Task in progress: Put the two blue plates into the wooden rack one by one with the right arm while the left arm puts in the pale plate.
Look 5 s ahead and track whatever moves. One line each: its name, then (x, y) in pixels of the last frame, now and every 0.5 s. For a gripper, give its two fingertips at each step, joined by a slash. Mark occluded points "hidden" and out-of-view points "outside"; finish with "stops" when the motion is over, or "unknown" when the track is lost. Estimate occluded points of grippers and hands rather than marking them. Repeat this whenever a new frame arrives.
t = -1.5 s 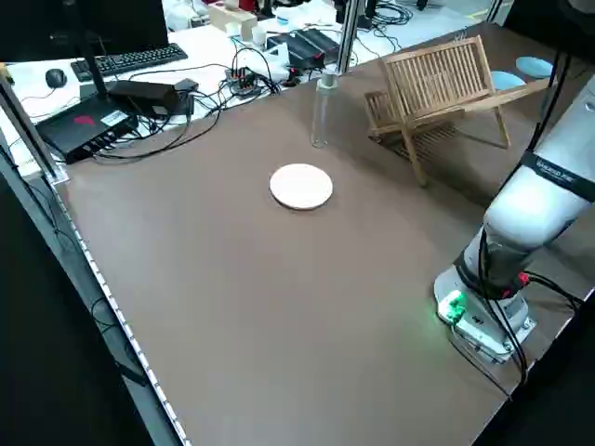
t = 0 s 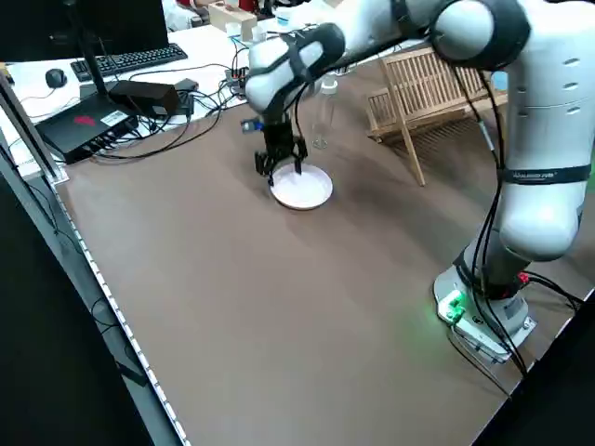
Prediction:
pale plate: (301, 186) (301, 185) (301, 185) (308, 177) (330, 153) (364, 131) (414, 112) (460, 94) (456, 96) (453, 102) (450, 107)
blue plate: (504, 81) hidden hidden hidden hidden (509, 81) hidden hidden (533, 58) (515, 73) (500, 87)
left gripper: (271, 186)/(299, 174) (274, 190)/(293, 179) (276, 195)/(286, 185) (284, 189)/(288, 180) (303, 161)/(307, 153) (338, 138)/(342, 131) (392, 120)/(395, 114) (442, 103)/(445, 98) (444, 103)/(448, 98) (430, 98)/(438, 89) (416, 90)/(427, 76)
right gripper: (518, 61)/(534, 65) (518, 67)/(532, 71) (519, 72)/(529, 78) (519, 76)/(528, 82) (521, 77)/(526, 81) (530, 70)/(533, 73) (547, 54)/(550, 58) (562, 39)/(566, 43) (552, 45)/(556, 48) (535, 56)/(544, 61) (521, 63)/(534, 69)

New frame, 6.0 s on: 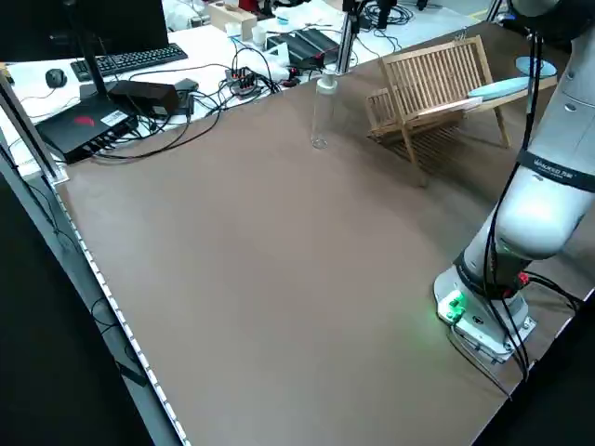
blue plate: (535, 67) (535, 67) (535, 67) (535, 67) (535, 67) (536, 67) (538, 69) (540, 70) (545, 61) (550, 52) (553, 46)
right gripper: (530, 26)/(546, 33) (538, 25)/(554, 32) (545, 27)/(562, 33) (545, 45)/(562, 50) (545, 59)/(561, 65) (544, 64)/(558, 70) (548, 66)/(557, 70) (551, 66)/(555, 70) (557, 53)/(562, 57) (564, 41)/(568, 45) (568, 31)/(572, 36)

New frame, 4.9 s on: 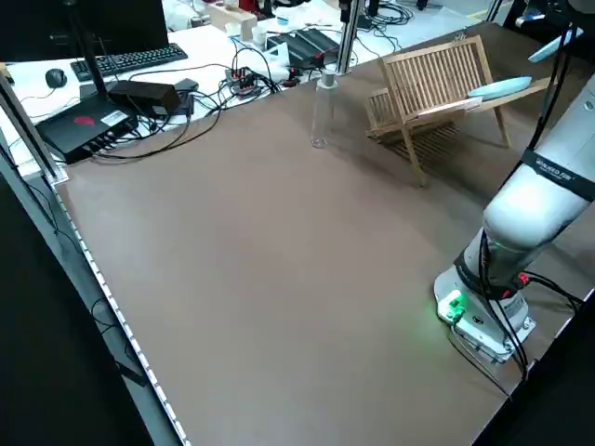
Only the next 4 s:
blue plate: (555, 45) (540, 57) (524, 69) (512, 78) (507, 81) (502, 83) stops
right gripper: (570, 30)/(574, 34) (558, 42)/(561, 46) (545, 54)/(549, 58) (535, 58)/(541, 62) (530, 45)/(540, 50) (524, 33)/(539, 39) outside outside outside

